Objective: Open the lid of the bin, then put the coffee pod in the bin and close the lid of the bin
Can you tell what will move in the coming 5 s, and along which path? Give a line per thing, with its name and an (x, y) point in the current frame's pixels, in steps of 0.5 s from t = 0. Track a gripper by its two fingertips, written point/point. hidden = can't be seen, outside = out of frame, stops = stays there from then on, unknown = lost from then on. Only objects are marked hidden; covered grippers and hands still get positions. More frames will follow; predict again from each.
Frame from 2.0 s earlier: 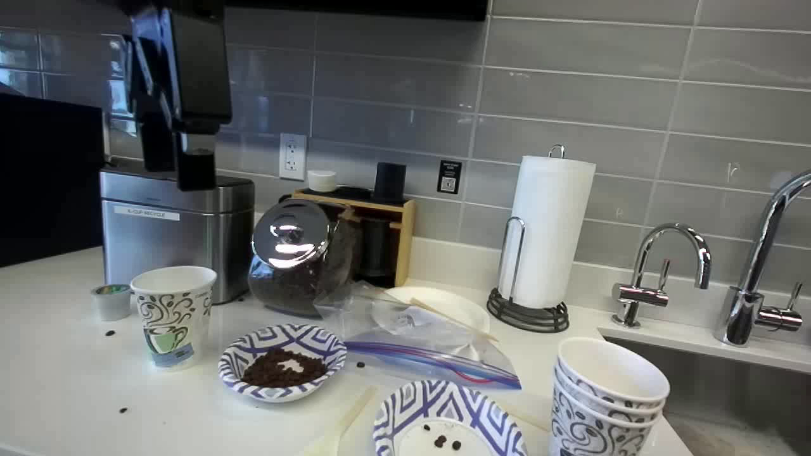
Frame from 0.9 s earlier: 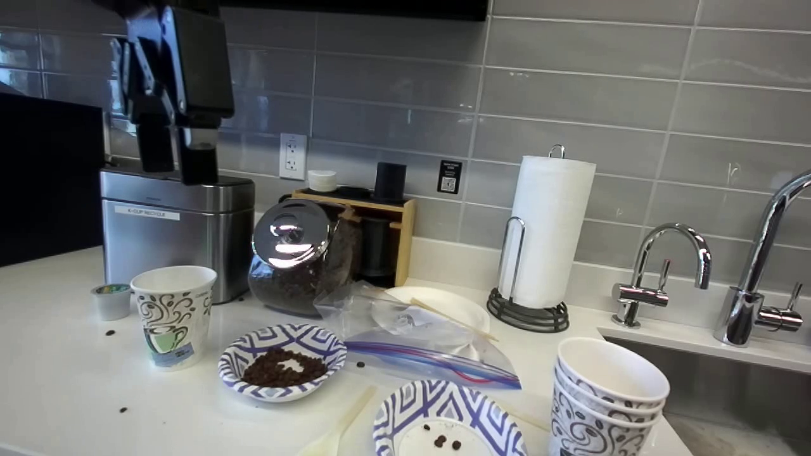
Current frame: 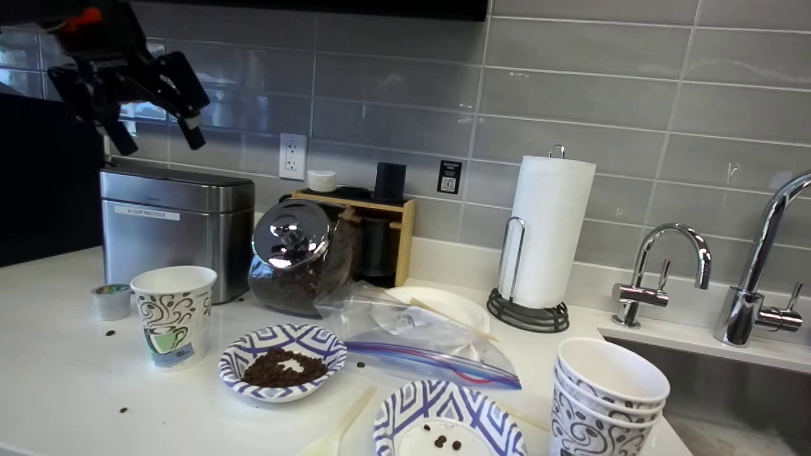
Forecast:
gripper: (198, 147)/(134, 154) (184, 159)/(115, 167) (181, 155)/(111, 163) (167, 156)/(97, 167) (166, 161)/(97, 183) (170, 161)/(105, 187) (169, 149)/(107, 175) (178, 155)/(121, 183) (184, 151)/(132, 181) (189, 151)/(141, 182) (189, 150)/(144, 182)

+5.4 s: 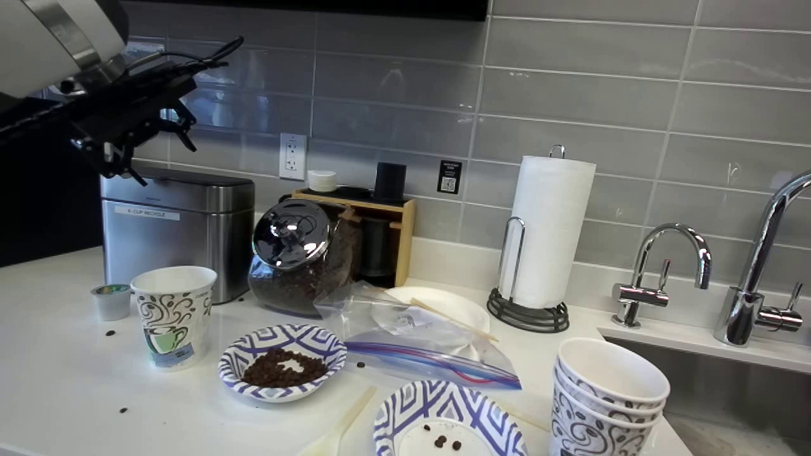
steel bin lid: (177, 175) (177, 175) (178, 174) (182, 165) (186, 154) (197, 151) (209, 150) stops
gripper: (190, 151)/(145, 182) (192, 150)/(149, 182) (192, 148)/(150, 179) (199, 136)/(158, 166) (216, 115)/(174, 142) (227, 111)/(186, 134) (236, 113)/(196, 133) (237, 116)/(197, 134) (240, 116)/(199, 132) (221, 116)/(175, 124) (185, 133)/(131, 134)

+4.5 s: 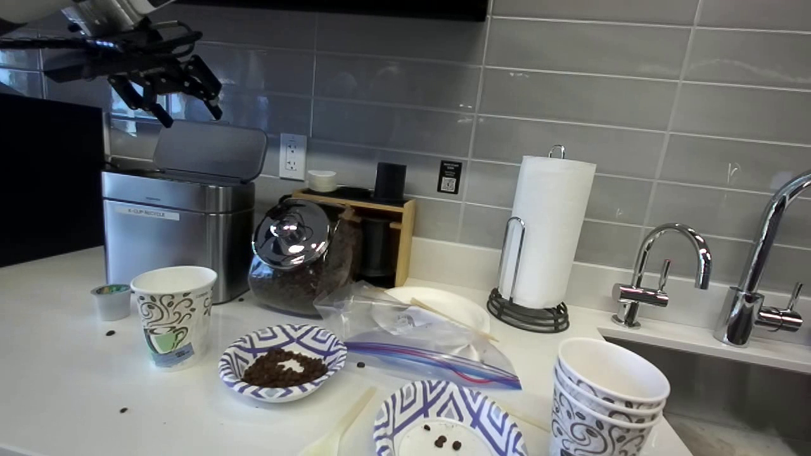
gripper: (219, 117)/(173, 125) (183, 133)/(128, 133) (152, 140)/(88, 134) (130, 187)/(60, 181) (135, 219)/(67, 215) (127, 245)/(57, 243) (127, 260)/(56, 257) (132, 286)/(65, 281) (139, 292)/(75, 288) (137, 298)/(83, 294) (128, 300)/(98, 297)

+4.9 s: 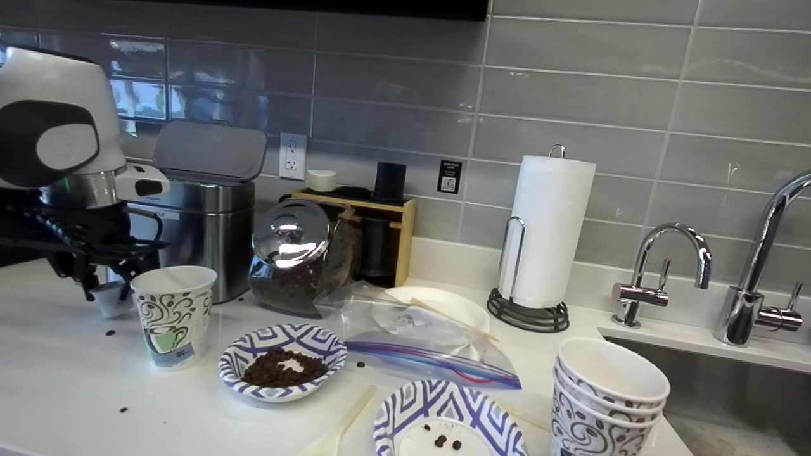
white coffee pod with green top: (112, 299) (107, 274) (73, 232) (83, 186) (106, 150) (141, 138) (160, 142) (175, 144) hidden hidden hidden
gripper: (129, 301)/(96, 298) (120, 286)/(96, 284) (83, 254)/(79, 253) (85, 212)/(84, 211) (114, 169)/(113, 169) (157, 153)/(156, 153) (178, 157)/(177, 157) (193, 165)/(181, 164) (203, 159)/(161, 156) (179, 158)/(124, 149) (177, 131)/(120, 122)

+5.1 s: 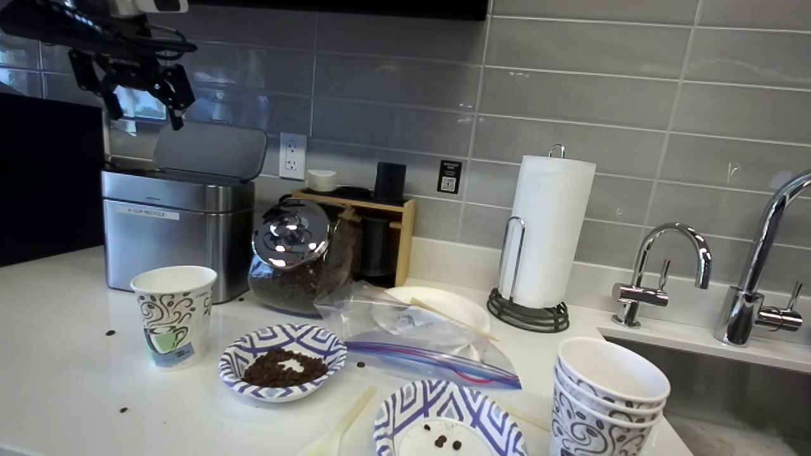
gripper: (179, 128)/(123, 119) (215, 126)/(160, 119) (214, 125)/(159, 118) (231, 123)/(174, 109) (265, 134)/(207, 116) (283, 139)/(229, 122) (280, 143)/(230, 126) (278, 146)/(233, 132) (276, 147)/(233, 133) (264, 142)/(222, 123) (254, 146)/(211, 123)

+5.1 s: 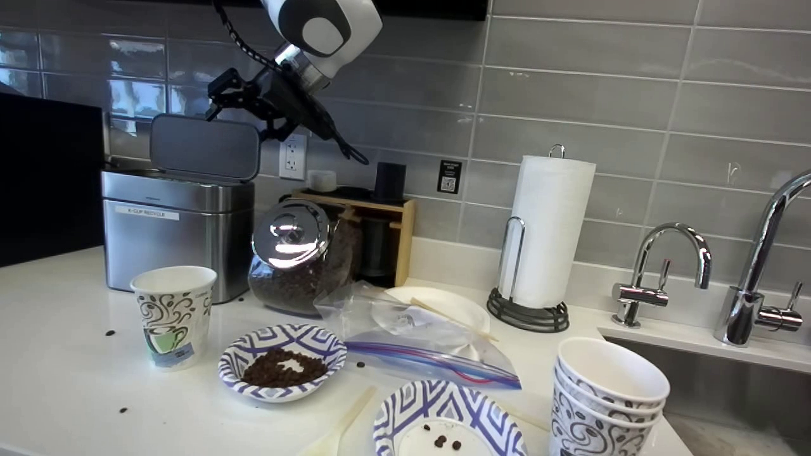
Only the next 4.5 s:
steel bin lid: (205, 147) (202, 147) (177, 175) stops
gripper: (254, 147)/(211, 123) (250, 150)/(207, 122) (240, 149)/(196, 119) (220, 150)/(174, 116) (215, 147)/(164, 117) (213, 152)/(156, 128) (194, 142)/(131, 122) (177, 144)/(117, 129) (146, 105)/(85, 96) (142, 82)/(80, 77)

